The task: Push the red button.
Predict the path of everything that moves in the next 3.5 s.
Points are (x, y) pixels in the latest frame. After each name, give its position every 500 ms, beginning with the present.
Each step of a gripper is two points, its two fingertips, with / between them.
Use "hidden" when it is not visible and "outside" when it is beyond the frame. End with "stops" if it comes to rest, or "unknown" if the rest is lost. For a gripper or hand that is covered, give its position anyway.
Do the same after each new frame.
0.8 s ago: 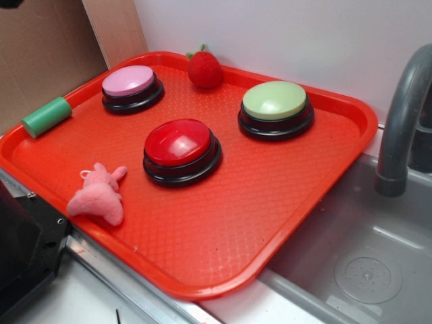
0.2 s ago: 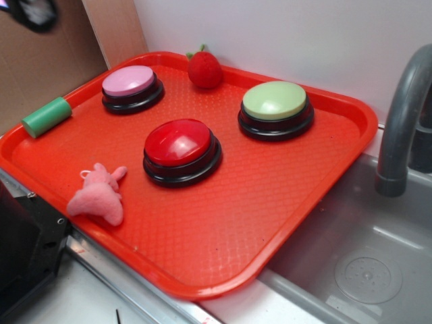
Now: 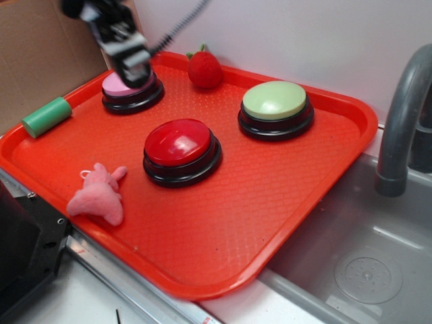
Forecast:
robot's right gripper: (108, 51)/(129, 76) (189, 108)/(201, 138) (164, 127)/(178, 161) (165, 116)/(182, 149) (158, 89)/(178, 120) (159, 79)/(181, 107) (154, 68)/(177, 94) (153, 62)/(177, 86)

